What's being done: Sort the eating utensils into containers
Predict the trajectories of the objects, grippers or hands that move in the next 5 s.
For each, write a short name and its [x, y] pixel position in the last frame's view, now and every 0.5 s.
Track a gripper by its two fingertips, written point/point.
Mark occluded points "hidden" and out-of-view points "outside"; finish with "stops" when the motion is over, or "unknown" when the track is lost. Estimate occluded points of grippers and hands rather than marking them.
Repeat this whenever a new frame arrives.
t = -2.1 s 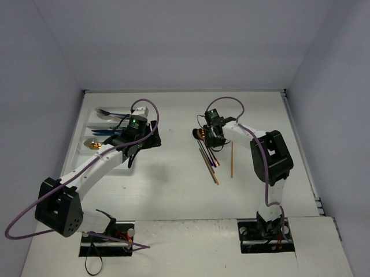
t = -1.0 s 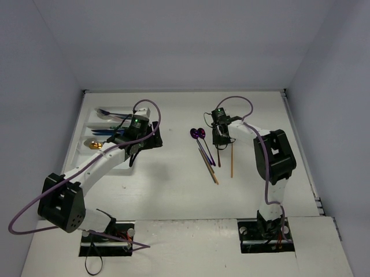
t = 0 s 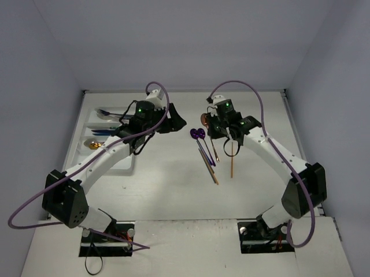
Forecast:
copper spoon: [210, 137] [209, 145] [201, 148] [152, 139] [112, 137] [112, 141] stops
robot's left gripper: [175, 124]/[185, 123] [190, 123]/[199, 124] [199, 126]/[199, 126] [147, 124]/[147, 124] [91, 129]/[91, 129] [87, 136]/[94, 129] [97, 129]/[108, 121] [127, 138]/[139, 135] [139, 134]/[152, 132] [170, 127]/[182, 126] [183, 125]/[191, 125]
robot's right gripper: [209, 134]/[209, 134] [205, 142]/[205, 142] [204, 142]/[205, 142] [199, 143]/[212, 138] [204, 147]/[218, 142] [207, 148]/[220, 144] [206, 142]/[214, 141] [206, 142]/[208, 141] [208, 141]/[208, 141] [203, 128]/[203, 128] [198, 139]/[198, 139]

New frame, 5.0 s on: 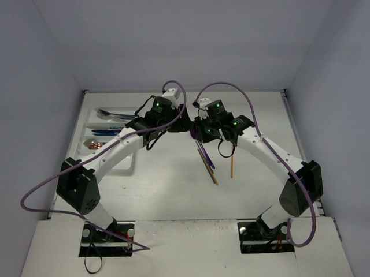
purple spoon: [202, 145] [201, 147] [151, 138] [116, 138] [106, 142] [108, 145] hidden hidden hidden [108, 147] [108, 147]
purple spoon with bluish handle: [201, 146] [201, 146] [201, 146] [201, 146] [201, 146] [201, 146] [201, 146] [201, 146] [202, 143] [205, 134] [204, 141]
blue chopstick: [205, 157] [205, 157] [205, 157] [205, 157] [205, 157] [205, 157] [205, 157] [205, 157] [200, 159] stops
robot's left gripper: [183, 125]/[191, 125] [193, 127]/[193, 127] [146, 123]/[146, 123] [85, 131]/[85, 131] [83, 140]/[89, 133] [88, 136]/[98, 129] [128, 141]/[141, 138] [131, 142]/[144, 140] [136, 145]/[149, 143] [164, 131]/[175, 130] [184, 121]/[193, 121]
robot's right gripper: [198, 139]/[198, 139] [198, 139]/[198, 139] [194, 141]/[207, 136] [209, 140]/[223, 137] [209, 141]/[223, 138] [210, 143]/[216, 143] [200, 140]/[205, 139] [199, 142]/[201, 141] [201, 141]/[201, 141] [204, 130]/[204, 130] [200, 136]/[200, 136]

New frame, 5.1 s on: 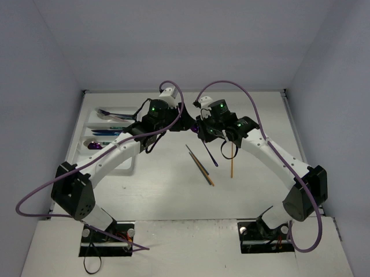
purple spoon with bluish handle: [204, 143] [203, 144] [174, 134] [114, 135] [108, 147] stops
orange chopstick: [232, 160] [232, 160] [232, 160] [232, 160] [232, 160] [232, 160] [232, 160] [230, 157] [216, 148] [186, 144] [127, 148]
robot's left gripper: [186, 121]/[193, 121] [194, 125]/[194, 125] [162, 119]/[162, 119] [92, 124]/[92, 124] [88, 138]/[95, 131] [104, 128]/[115, 122] [153, 145]/[165, 144] [179, 148]/[190, 147] [206, 136]/[214, 135] [204, 135]/[204, 135] [112, 143]/[112, 143]
robot's right gripper: [199, 137]/[199, 137] [199, 137]/[199, 137] [194, 140]/[205, 135] [201, 146]/[212, 140] [207, 144]/[218, 140] [226, 153]/[234, 153] [228, 165]/[233, 165] [229, 161]/[229, 161] [210, 149]/[210, 149] [204, 150]/[217, 146] [202, 149]/[218, 145]

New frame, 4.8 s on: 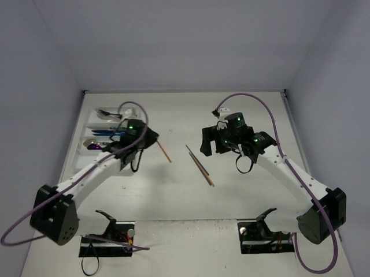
orange chopstick: [160, 145] [109, 158] [97, 166] hidden hidden hidden hidden hidden hidden [96, 166] [96, 166]
blue chopstick: [199, 168] [199, 168] [199, 168] [199, 169] [199, 170] [199, 170] [199, 170] [199, 170] [195, 162] [188, 151] [183, 152]
robot's left gripper: [157, 135]/[157, 135] [91, 158]/[91, 158] [89, 161]/[94, 151] [110, 140]/[119, 133] [130, 140]/[141, 137] [132, 142]/[143, 139] [135, 142]/[146, 138] [135, 142]/[146, 138] [143, 143]/[153, 139] [175, 146]/[184, 144] [186, 140]/[186, 140]
robot's right gripper: [202, 150]/[217, 145] [204, 152]/[219, 148] [207, 156]/[221, 153] [209, 165]/[215, 163] [205, 168]/[210, 167] [205, 167]/[211, 165] [200, 166]/[204, 164] [200, 175]/[203, 174] [199, 170]/[199, 170] [190, 158]/[190, 158] [190, 158]/[190, 158]

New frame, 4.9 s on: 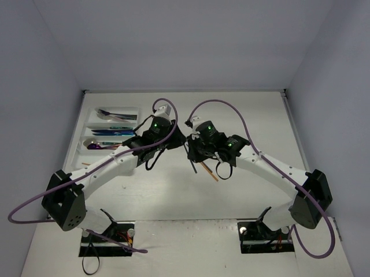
blue chopstick: [188, 152] [165, 152] [106, 157] stops
orange chopstick: [205, 167] [205, 167] [205, 167] [205, 167] [204, 168] [201, 172] [195, 165] [188, 151] [178, 147] [148, 149] [111, 162]
robot's left gripper: [184, 140]/[187, 139] [167, 140]/[167, 140] [93, 149]/[93, 149] [91, 158]/[95, 149] [94, 145]/[103, 135] [128, 144]/[139, 138] [162, 147]/[173, 143] [184, 142]/[194, 139] [188, 139]/[188, 139] [116, 132]/[116, 132] [92, 156]/[94, 151]
robot's right gripper: [190, 157]/[190, 157] [185, 158]/[195, 154] [198, 161]/[209, 157] [207, 170]/[217, 167] [211, 176]/[216, 174] [207, 183]/[207, 183] [200, 175]/[200, 175] [194, 164]/[194, 164] [191, 165]/[197, 162] [193, 166]/[206, 161] [203, 162]/[216, 160]

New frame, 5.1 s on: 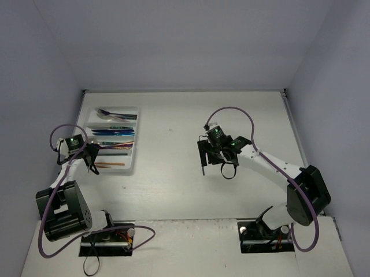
blue chopstick: [201, 158] [201, 158] [201, 158] [200, 159] [196, 153] [193, 149] [186, 151] [131, 148] [115, 150] [112, 155] [109, 160]
robot's left gripper: [93, 157]/[95, 151] [97, 142]/[104, 132] [136, 141]/[146, 135] [163, 143]/[174, 139] [177, 137]/[188, 134] [187, 136]/[188, 135] [184, 137]/[184, 137] [113, 136]/[113, 136] [93, 153]/[94, 149] [80, 143]/[86, 132] [64, 157]/[82, 148]
robot's right gripper: [204, 163]/[217, 161] [205, 166]/[211, 165] [203, 165]/[205, 164] [202, 166]/[202, 166] [197, 156]/[197, 156] [197, 157]/[197, 157] [191, 159]/[201, 155] [197, 157]/[208, 153] [201, 157]/[214, 153] [206, 153]/[222, 149] [231, 139]/[255, 136]

